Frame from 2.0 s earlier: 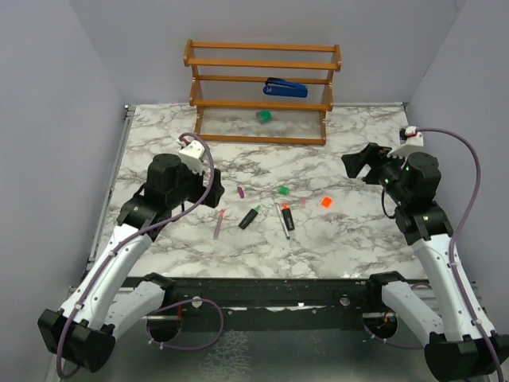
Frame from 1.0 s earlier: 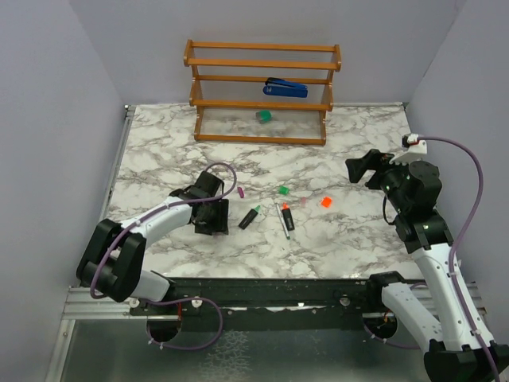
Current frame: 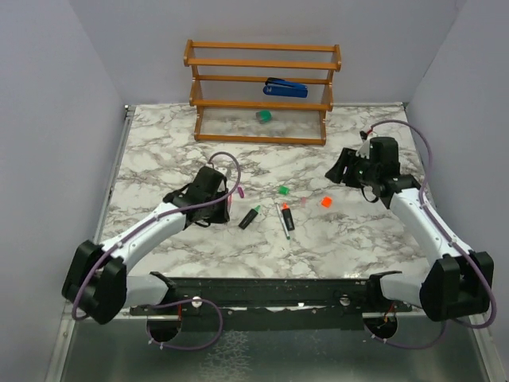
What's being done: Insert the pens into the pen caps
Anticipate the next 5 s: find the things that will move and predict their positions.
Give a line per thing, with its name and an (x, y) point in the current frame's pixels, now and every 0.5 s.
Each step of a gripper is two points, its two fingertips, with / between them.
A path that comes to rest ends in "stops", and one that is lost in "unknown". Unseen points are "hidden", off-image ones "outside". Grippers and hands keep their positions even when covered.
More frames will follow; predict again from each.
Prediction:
slim pink pen with orange tip: (230, 204) (233, 204) (236, 204) (237, 204) (239, 204) (247, 203) (257, 198) stops
translucent pink pen cap: (303, 202) (303, 202) (303, 202) (303, 202) (303, 202) hidden (274, 166) (261, 166) (261, 166) (260, 170) (261, 172)
robot's left gripper: (228, 219)/(228, 219) (236, 210)/(237, 210) (237, 215)/(237, 215) (237, 216)/(237, 216) (238, 217)/(238, 217) (246, 219)/(246, 219) (258, 212)/(258, 212) stops
robot's right gripper: (326, 174)/(339, 176) (303, 189)/(311, 190) (304, 196)/(308, 196) (301, 201)/(305, 201) (302, 199)/(302, 199) (292, 170)/(293, 170) (273, 168)/(273, 168) (259, 167)/(259, 167) (260, 167)/(261, 167) (259, 171)/(260, 171) (258, 176)/(258, 176)

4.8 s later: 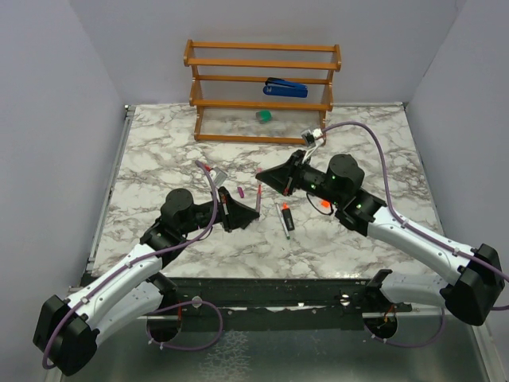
translucent pink pen cap: (259, 173) (262, 171) (264, 169) (260, 169) (257, 169) (257, 168) (257, 168) (257, 168) (280, 158) hidden hidden
robot's right gripper: (258, 174)/(258, 174) (258, 179)/(258, 178) (263, 170)/(263, 170) (259, 169)/(259, 169) (256, 170)/(256, 170) (256, 168)/(257, 168) (255, 169)/(255, 169) (256, 169)/(256, 169) (269, 162)/(270, 162) (307, 197)/(308, 196) (312, 218)/(314, 216)

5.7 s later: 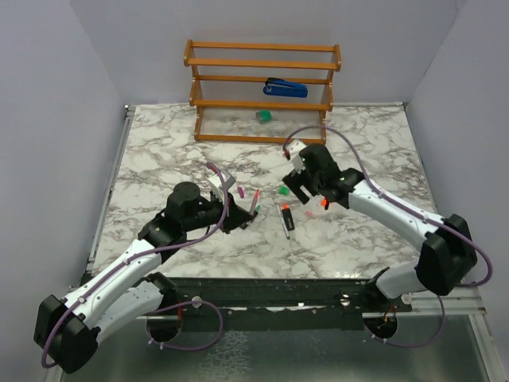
slim pink pen with orange tip: (254, 204) (253, 203) (253, 203) (253, 203) (252, 205) (257, 202) (266, 194) (265, 190) stops
translucent pink pen cap: (309, 214) (309, 214) (309, 214) (309, 214) (309, 215) hidden (275, 140) (269, 161) (268, 162) (264, 168) (262, 167)
robot's left gripper: (252, 216)/(253, 216) (251, 215)/(251, 215) (251, 216)/(251, 216) (251, 215)/(251, 216) (250, 217)/(250, 217) (250, 217)/(250, 217) (266, 207)/(266, 207) (266, 202)/(266, 202) stops
robot's right gripper: (302, 190)/(323, 171) (304, 183)/(317, 204) (313, 206)/(316, 219) (314, 208)/(315, 219) (313, 212)/(314, 221) (311, 188)/(311, 189) (275, 132)/(276, 131) (267, 154)/(267, 154) (268, 160)/(268, 160) (264, 167)/(264, 167) (262, 167)/(263, 166)

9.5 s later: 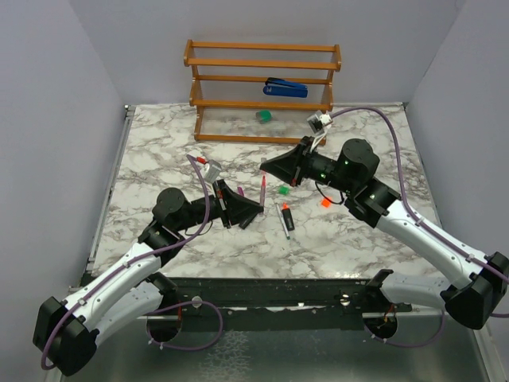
slim pink pen with orange tip: (262, 194) (262, 194) (262, 195) (264, 194) (267, 191) (268, 189) (266, 192) (265, 193) (261, 195) (256, 183) (250, 168)
translucent pink pen cap: (263, 164) (263, 166) (264, 173) (265, 176) (269, 174) (270, 172) (267, 176) (266, 176) (261, 178) (255, 167) (247, 154)
robot's left gripper: (263, 206)/(263, 206) (263, 207)/(263, 207) (263, 207)/(263, 207) (264, 204)/(264, 204) (266, 199)/(266, 199) (266, 197)/(267, 197) (265, 200)/(265, 200) (264, 200)/(265, 200) (262, 202)/(262, 202) (260, 203)/(260, 203) (259, 196)/(259, 196)
robot's right gripper: (262, 164)/(263, 164) (262, 166)/(263, 166) (263, 172)/(263, 172) (266, 176)/(266, 176) (269, 174)/(270, 173) (268, 174)/(269, 174) (265, 178)/(266, 177) (264, 179)/(264, 179) (259, 183)/(259, 183) (259, 187)/(259, 186) (256, 201)/(263, 193)

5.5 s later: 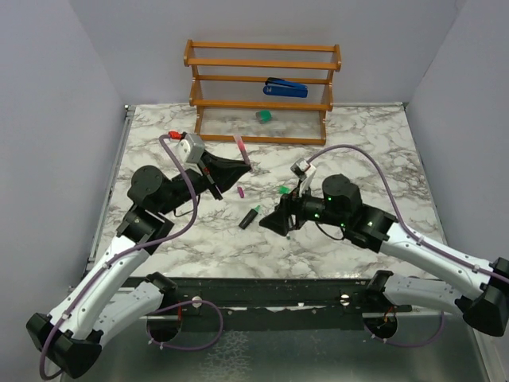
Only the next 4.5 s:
slim pink pen with orange tip: (243, 153) (251, 163) (257, 169) (257, 169) (258, 172) (259, 174) (258, 176) (255, 181) (254, 185) (254, 191)
translucent pink pen cap: (239, 140) (249, 150) (255, 156) (255, 157) (256, 158) (257, 158) (258, 158) (253, 162) hidden hidden
robot's left gripper: (249, 163)/(249, 163) (257, 175)/(257, 175) (260, 182)/(260, 182) (261, 183)/(261, 183) (262, 185)/(262, 185) (262, 185)/(262, 185) (247, 185)/(255, 206) (257, 154)/(268, 169) (262, 157)/(262, 158) (260, 166)/(260, 167)
robot's right gripper: (261, 221)/(274, 208) (266, 189)/(277, 176) (257, 182)/(267, 170) (253, 180)/(263, 169) (256, 174)/(266, 163) (254, 173)/(258, 168) (258, 170)/(258, 170) (250, 182)/(250, 181) (249, 184)/(249, 183) (249, 188)/(249, 188)

